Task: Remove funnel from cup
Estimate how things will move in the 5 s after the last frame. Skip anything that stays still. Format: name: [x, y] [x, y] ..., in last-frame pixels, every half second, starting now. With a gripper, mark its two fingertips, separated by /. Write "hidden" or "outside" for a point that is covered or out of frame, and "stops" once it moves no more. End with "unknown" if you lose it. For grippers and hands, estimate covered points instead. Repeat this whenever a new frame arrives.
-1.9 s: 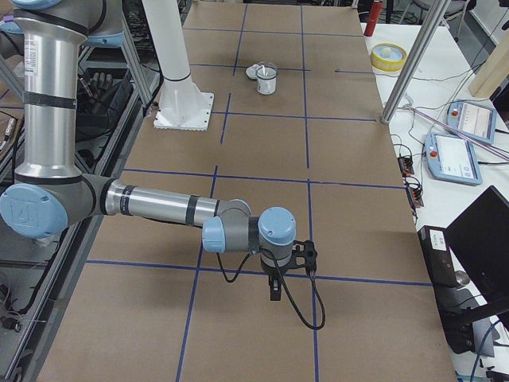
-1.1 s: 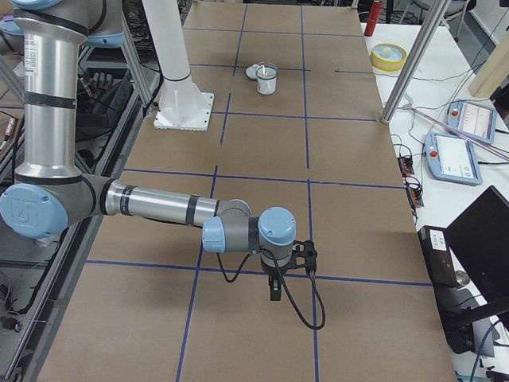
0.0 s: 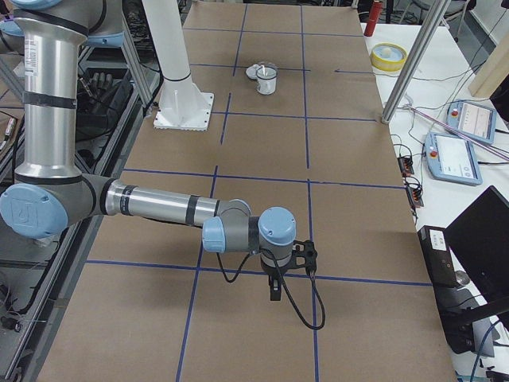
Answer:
clear glass funnel: [266, 71] [266, 71] [266, 71] [266, 71] [266, 71] [271, 66] [279, 58] [288, 51] [311, 61] [331, 70] [328, 77]
robot's left gripper: outside [295, 23]/[294, 27] [286, 47]/[289, 54] [273, 64]/[276, 74] [267, 75]/[269, 85] [267, 81]/[267, 82] [266, 66]/[266, 66] [295, 52]/[295, 52] [328, 54]/[328, 54] [335, 68]/[336, 67] [332, 74]/[333, 73]

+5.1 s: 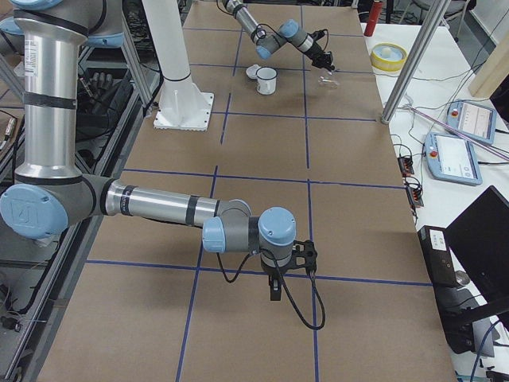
white lid with knob: [254, 72] [254, 72] [254, 72] [254, 72] [254, 72] [254, 72] [254, 72] [254, 72] [254, 72] [255, 70] [259, 56]
robot's left gripper: [331, 74]/[333, 73] [323, 69]/[334, 65] [304, 52]/[308, 55] [283, 49]/[283, 54] [264, 59]/[263, 67] [259, 65]/[257, 74] [258, 66]/[257, 74] [258, 68]/[256, 74] [258, 69]/[256, 74] [257, 69]/[256, 73] [259, 55]/[259, 58]

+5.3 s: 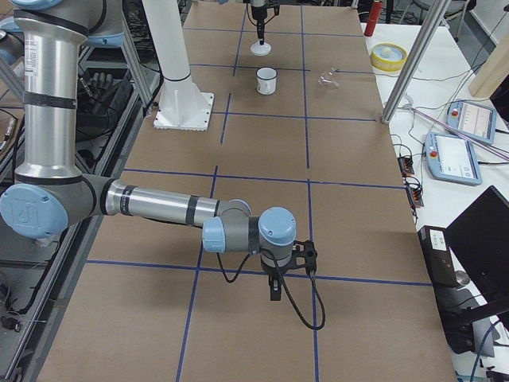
white lid with knob: [261, 49] [263, 56] [265, 63] [266, 67] [266, 69] stops
robot's left gripper: [262, 46]/[262, 49] [270, 53]/[270, 56] [269, 62]/[269, 66] [268, 65]/[268, 69] [267, 67]/[267, 70] [268, 69]/[268, 73] [268, 70]/[268, 73] [268, 66]/[268, 73] [277, 46]/[274, 54] [291, 7]/[286, 15] outside/[275, 4]

